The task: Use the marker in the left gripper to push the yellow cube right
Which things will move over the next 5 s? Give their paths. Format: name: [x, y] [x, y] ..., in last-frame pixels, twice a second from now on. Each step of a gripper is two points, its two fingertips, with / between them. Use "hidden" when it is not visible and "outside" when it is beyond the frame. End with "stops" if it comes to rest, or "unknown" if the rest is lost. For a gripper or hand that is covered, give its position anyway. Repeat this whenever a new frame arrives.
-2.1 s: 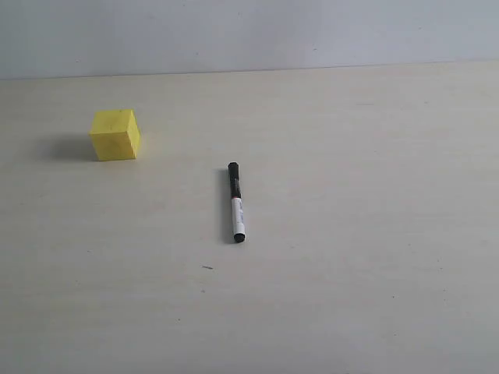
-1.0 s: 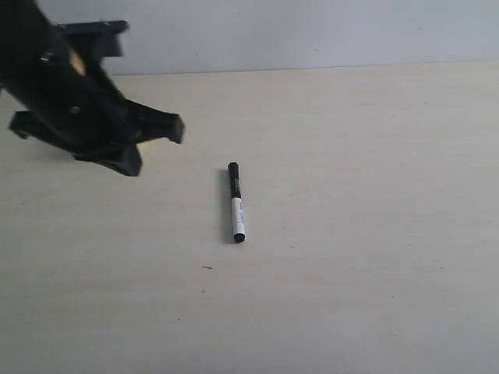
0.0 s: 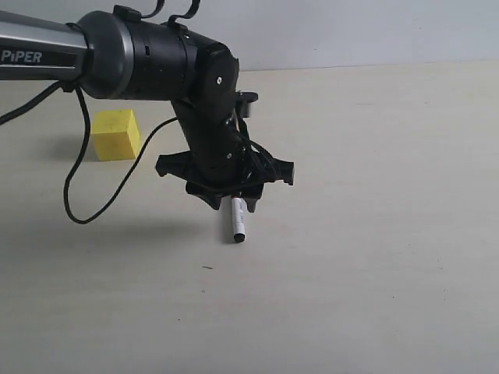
black and white marker: [236, 202] [236, 202] [236, 202] [236, 202] [236, 202] [180, 133] hidden hidden [8, 146] [19, 132] [20, 133]
robot's left gripper: [217, 207]/[253, 210] [222, 212]/[257, 214] [226, 211]/[255, 212] [225, 214]/[254, 215] [223, 220]/[252, 221] [196, 148]/[211, 151] outside outside/[4, 124] [1, 141]/outside [13, 131]/[13, 142] [16, 131]/[14, 142]

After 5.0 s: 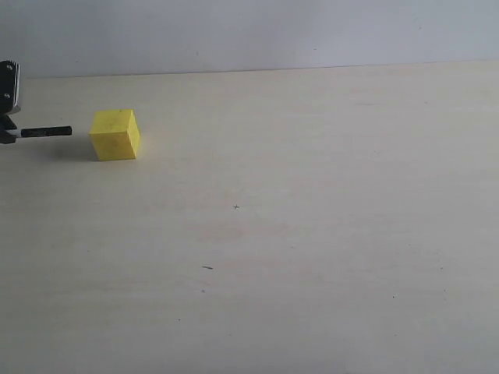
black and white marker: [20, 133] [30, 136] [63, 137] [96, 137] [121, 136] [144, 131] [149, 127] [156, 124] [165, 125] [151, 129] [175, 133]
yellow cube: [115, 135] [115, 135] [143, 136] [171, 137] [193, 134] [210, 131] [222, 131] [234, 130] [237, 129] [237, 129] [250, 128]
robot's left gripper: [16, 131]/[14, 142] [27, 134]/[25, 145] [67, 131]/[64, 141] [107, 139]/[103, 150] [109, 135]/[106, 146] [116, 131]/[114, 142] [160, 128]/[158, 139] [154, 121]/[152, 132] [157, 118]/[155, 129] [146, 130]/[145, 141] [177, 135]/[176, 146]

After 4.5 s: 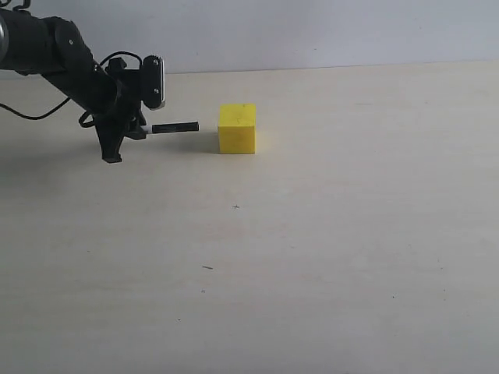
black and white marker: [151, 129] [175, 133] [191, 134] [184, 128] [198, 137] [228, 139] [259, 141] [275, 132] [268, 130] [231, 144] [194, 157]
yellow cube: [237, 129] [250, 128] [261, 128] [269, 130] [302, 139] [323, 136] [344, 134] [350, 133] stops
robot's left gripper: [146, 130]/[145, 141] [177, 135]/[176, 146] [178, 137]/[177, 148] [177, 119]/[177, 130] [182, 139]/[181, 150] [237, 134]/[236, 145] [265, 138]/[265, 150] [254, 127]/[254, 138] [275, 119]/[275, 131] [217, 99]/[223, 109] [167, 155]/[178, 161]

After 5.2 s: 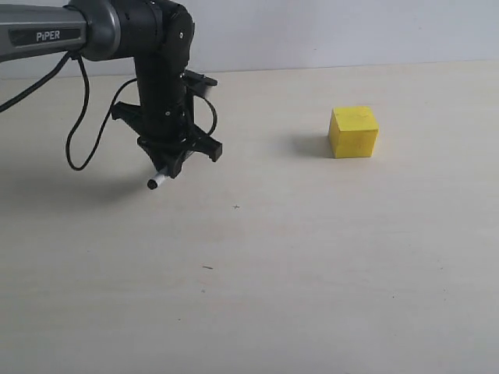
black and white marker: [179, 163] [179, 135] [189, 111] [201, 121] [202, 160] [218, 183] [225, 192] [214, 182] [223, 198] [227, 201] [230, 204]
robot's left gripper: [165, 170]/[176, 175] [165, 166]/[178, 171] [182, 118]/[196, 123] [195, 125]/[211, 126] [183, 183]/[199, 185] [215, 224]/[230, 225] [220, 211]/[235, 208] [210, 202]/[225, 199] [221, 219]/[235, 216] [224, 223]/[239, 221] [216, 224]/[249, 220]

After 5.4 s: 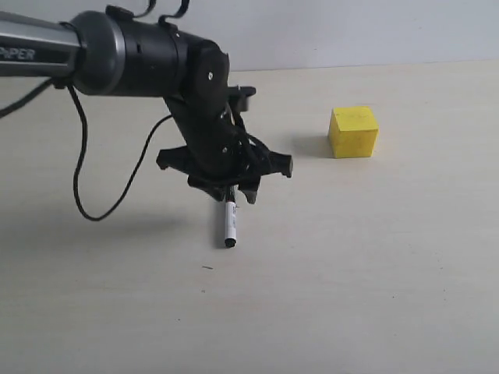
robot's left gripper: [222, 200]/[255, 203] [211, 136]/[212, 136] [71, 281]/[72, 281] [24, 236]/[24, 236] outside outside outside outside outside stops

